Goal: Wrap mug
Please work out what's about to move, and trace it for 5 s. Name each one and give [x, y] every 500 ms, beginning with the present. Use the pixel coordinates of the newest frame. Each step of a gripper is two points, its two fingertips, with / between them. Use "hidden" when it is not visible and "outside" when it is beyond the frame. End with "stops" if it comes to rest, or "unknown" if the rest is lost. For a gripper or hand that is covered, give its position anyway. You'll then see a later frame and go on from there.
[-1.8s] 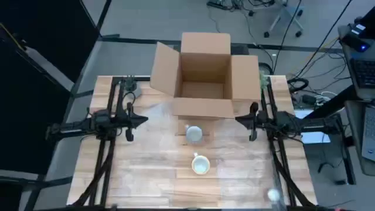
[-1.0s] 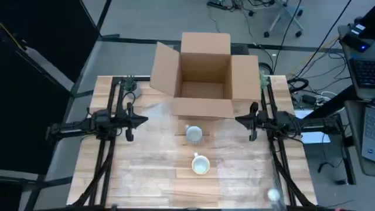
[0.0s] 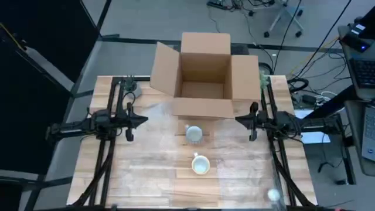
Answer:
left gripper: [148, 118]/[148, 120] [148, 118]/[148, 120] [146, 118]/[146, 119] [143, 117]/[143, 119] [158, 138]/[158, 139] [182, 162]/[182, 164] [187, 151]/[186, 156] [191, 140]/[190, 147] [193, 134]/[191, 142] [193, 132]/[190, 141] [191, 136]/[190, 139]

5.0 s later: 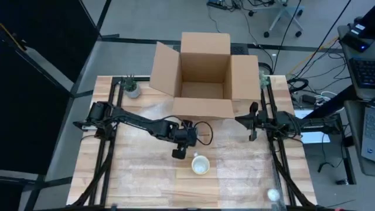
light blue mug: [192, 134] hidden hidden [146, 151] [148, 151] [150, 152] stops
left gripper: [191, 136]/[190, 139] [173, 142]/[172, 145] [155, 149]/[154, 151] [146, 153]/[145, 155] [149, 153]/[147, 156] [150, 154]/[149, 156] [151, 153]/[150, 157] [151, 151]/[150, 159] [148, 149]/[147, 160] [143, 143]/[144, 157] [143, 125]/[145, 137]

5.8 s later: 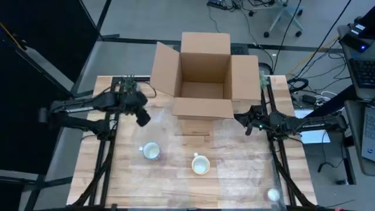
clear bubble wrap sheet: [152, 154] [152, 154] [152, 154] [152, 154] [152, 154] [152, 155] [153, 159] [155, 166] stops
left gripper: [142, 96]/[146, 104] [147, 99]/[149, 104] [151, 102]/[153, 105] [152, 105]/[153, 107] [147, 108]/[147, 110] [142, 111]/[142, 113] [140, 123]/[140, 124] [136, 138]/[136, 139] [132, 144]/[131, 146] [130, 150]/[129, 152] [129, 156]/[128, 158]
right gripper: [234, 114]/[234, 117] [234, 114]/[233, 118] [233, 114]/[232, 119] [234, 113]/[232, 119] [235, 111]/[234, 116] [236, 109]/[236, 114] [239, 112]/[240, 117] [239, 113]/[240, 118] [234, 117]/[236, 123] [214, 130]/[216, 137] [197, 142]/[197, 149]

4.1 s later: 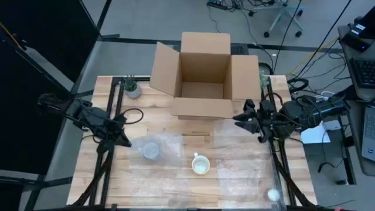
left gripper: [131, 145]/[131, 147] [129, 152]/[128, 153] [129, 157]/[128, 159] [131, 158]/[129, 160] [131, 157]/[130, 159] [132, 156]/[131, 158] [131, 158]/[130, 160] [130, 160]/[129, 162] [130, 159]/[129, 162] [131, 156]/[129, 162] [132, 154]/[129, 162]
right gripper: [233, 118]/[234, 124] [210, 133]/[211, 140] [197, 142]/[197, 149] [201, 140]/[202, 142] [206, 134]/[210, 129] [208, 129]/[213, 124] [189, 145]/[190, 147] [162, 153]/[160, 159] [154, 150]/[152, 155] stops

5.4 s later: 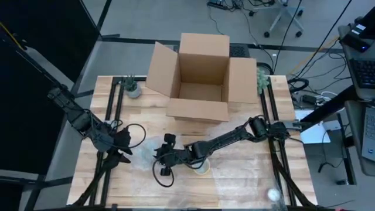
left gripper: [132, 154]/[131, 162] [144, 138]/[144, 146] [152, 142]/[153, 150] [156, 146]/[155, 153] [156, 147]/[154, 152] [155, 148]/[154, 152] [155, 149]/[154, 152] [154, 150]/[153, 154] [154, 152]/[152, 157] [154, 148]/[152, 154] [154, 148]/[153, 152]

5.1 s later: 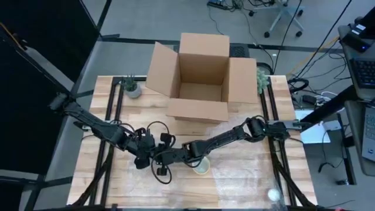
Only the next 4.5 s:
left gripper: [154, 148]/[153, 152] [147, 145]/[147, 150] [141, 141]/[141, 148] [134, 138]/[135, 147] [144, 142]/[143, 151] [151, 145]/[150, 152] [154, 147]/[153, 152] stops

